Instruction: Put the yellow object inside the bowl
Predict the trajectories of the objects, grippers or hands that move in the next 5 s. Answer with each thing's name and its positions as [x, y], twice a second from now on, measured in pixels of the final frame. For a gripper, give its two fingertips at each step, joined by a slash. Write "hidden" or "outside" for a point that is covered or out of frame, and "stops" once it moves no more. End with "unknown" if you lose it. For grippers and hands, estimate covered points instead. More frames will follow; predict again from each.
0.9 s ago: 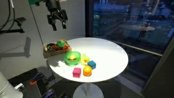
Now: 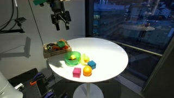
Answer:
gripper: [67, 30]/[59, 31] [74, 30]/[66, 29] [81, 33]/[74, 31] [84, 40]/[78, 38] [88, 47]/[81, 44] [90, 51]/[84, 48] [90, 52]/[84, 48] [90, 55]/[84, 52] [90, 58]/[84, 55] [90, 60]/[84, 56] [90, 61]/[84, 57]

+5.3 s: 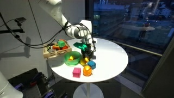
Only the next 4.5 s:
yellow lemon: [86, 59] [85, 57] [84, 55] [83, 53] [78, 54] [77, 55] stops
gripper: [90, 61]/[84, 58] [90, 60]/[86, 57] [90, 56]/[85, 54] [85, 54]/[80, 52] [80, 54]/[75, 52] [80, 54]/[73, 51] [77, 55]/[70, 51] [75, 50]/[69, 46] [73, 44]/[68, 40] unknown

